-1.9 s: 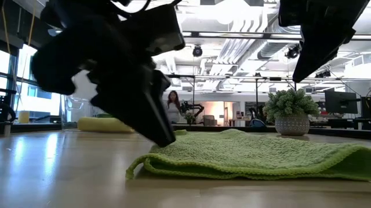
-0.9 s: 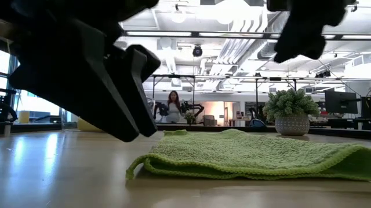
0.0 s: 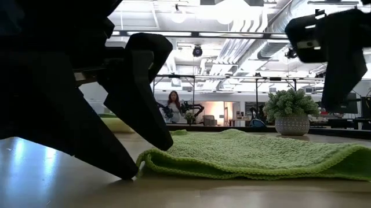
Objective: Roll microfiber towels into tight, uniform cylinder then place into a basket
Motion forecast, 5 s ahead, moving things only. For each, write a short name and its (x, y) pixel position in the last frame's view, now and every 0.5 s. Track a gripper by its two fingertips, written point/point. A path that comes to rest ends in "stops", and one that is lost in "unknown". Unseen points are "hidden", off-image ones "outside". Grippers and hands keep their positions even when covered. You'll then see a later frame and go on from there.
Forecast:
green microfiber towel: (256, 156) (256, 156) (256, 157) (242, 154) (235, 144) (234, 134) (230, 135) (230, 139) (233, 143) (236, 145) (238, 146)
left gripper: (132, 176)/(168, 148) (139, 177)/(172, 153) (141, 177)/(172, 155) (159, 147)/(179, 132) (143, 114)/(164, 98) (144, 112)/(159, 99) (181, 110)/(189, 103) (195, 127)/(200, 122) (200, 150)/(203, 145) (204, 160)/(206, 154) (206, 160)/(208, 154)
right gripper: (370, 124)/(329, 110) (370, 155)/(318, 131) (370, 180)/(326, 154) (351, 172)/(339, 159) (316, 123)/(309, 115) (309, 129)/(303, 122) (290, 133)/(285, 127) (287, 134)/(282, 128) (290, 134)/(284, 129) (293, 122)/(285, 117) (298, 101)/(284, 96)

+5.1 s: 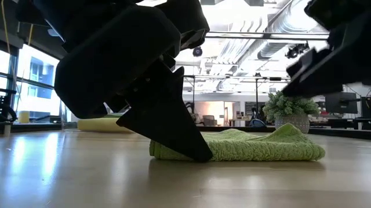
green microfiber towel: (239, 146) (239, 146) (233, 146) (238, 142) (233, 137) (229, 136) (234, 138) (240, 140) (252, 142) (266, 144) (270, 146)
left gripper: (207, 160)/(209, 154) (207, 160)/(209, 154) (197, 155)/(199, 150) (181, 106)/(187, 101) (184, 101)/(191, 94) (197, 119)/(203, 108) (197, 134)/(203, 122) (198, 150)/(202, 137) (209, 153)/(213, 143) (224, 153)/(226, 147) (230, 152)/(231, 147)
right gripper: (299, 97)/(284, 92) (322, 133)/(288, 130) (298, 153)/(278, 140) (302, 146)/(295, 136) (291, 136)/(286, 130) (283, 131)/(280, 125) (287, 130)/(284, 124) (292, 130)/(289, 123) (307, 122)/(293, 116) (325, 112)/(297, 106) (343, 148)/(313, 133)

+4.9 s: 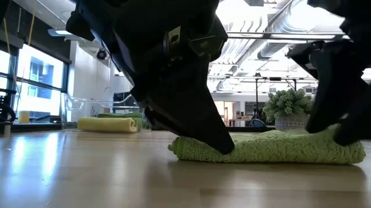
green microfiber towel: (269, 146) (274, 147) (276, 145) (276, 143) (278, 143) (269, 145) (257, 148) (251, 149) (253, 148) (253, 148) (248, 148)
left gripper: (228, 153)/(230, 147) (237, 151)/(237, 145) (232, 123)/(237, 116) (225, 122)/(229, 117) (218, 145)/(224, 133) (202, 153)/(206, 141) (184, 156)/(185, 147) (177, 156)/(175, 150) (183, 154)/(180, 148) stops
right gripper: (340, 144)/(311, 131) (356, 165)/(323, 143) (342, 159)/(333, 146) (337, 157)/(332, 148) (336, 157)/(331, 148) (348, 156)/(338, 146) (362, 154)/(347, 143) (370, 153)/(352, 141) outside (370, 142)/(350, 125) (360, 145)/(332, 128)

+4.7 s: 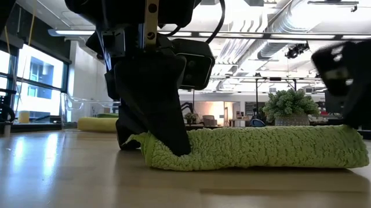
green microfiber towel: (253, 148) (245, 148) (237, 148) (232, 149) (230, 141) (233, 139) (236, 140) (239, 142) (230, 143) (238, 142) (238, 142)
left gripper: (184, 155)/(181, 148) (185, 155)/(182, 149) (186, 156)/(183, 150) (180, 154)/(178, 146) (156, 124)/(160, 120) (165, 117)/(172, 112) (179, 126)/(184, 119) (187, 144)/(186, 137) (173, 148)/(172, 142) (188, 147)/(185, 142) (190, 148)/(187, 142)
right gripper: (370, 142)/(350, 125) (353, 148)/(321, 130) (335, 154)/(292, 135) (314, 161)/(288, 143) (294, 158)/(287, 146) (286, 154)/(282, 145) (293, 150)/(289, 142) (320, 145)/(314, 136) (328, 77)/(317, 75) (324, 113)/(294, 110) (325, 126)/(294, 122)

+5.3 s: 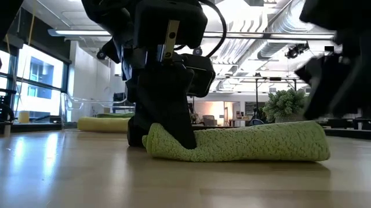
green microfiber towel: (237, 143) (239, 143) (239, 143) (243, 137) (243, 140) (239, 144) (234, 139) (239, 140) (242, 140) (238, 139) (234, 139)
left gripper: (192, 148)/(189, 142) (194, 148)/(191, 142) (194, 148)/(191, 142) (194, 148)/(191, 142) (194, 148)/(191, 142) (194, 148)/(191, 142) (185, 123)/(178, 121) (162, 118)/(168, 115) (181, 113)/(190, 104) (181, 125)/(186, 117) (182, 137)/(182, 131)
right gripper: (336, 116)/(308, 118) (315, 138)/(292, 127) (333, 155)/(310, 140) (330, 115)/(300, 107) (330, 86)/(307, 88) (302, 139)/(284, 126) (279, 150)/(274, 139) (275, 147)/(272, 139) (284, 144)/(281, 136) (317, 116)/(314, 107) (351, 89)/(348, 78)

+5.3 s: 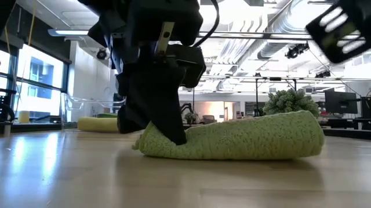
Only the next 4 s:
left gripper: (182, 144)/(180, 139) (193, 144)/(190, 139) (201, 142)/(198, 138) (197, 139)/(197, 133) (189, 136)/(194, 127) (181, 132)/(191, 121) (194, 145)/(196, 137) (190, 140)/(189, 135) (187, 138)/(185, 133)
right gripper: (370, 72)/(368, 61) (330, 117)/(304, 99) (306, 150)/(284, 133) (298, 155)/(284, 140) (294, 154)/(285, 142) (289, 152)/(286, 143) (290, 152)/(287, 143) (319, 80)/(300, 85) (291, 122)/(274, 113)

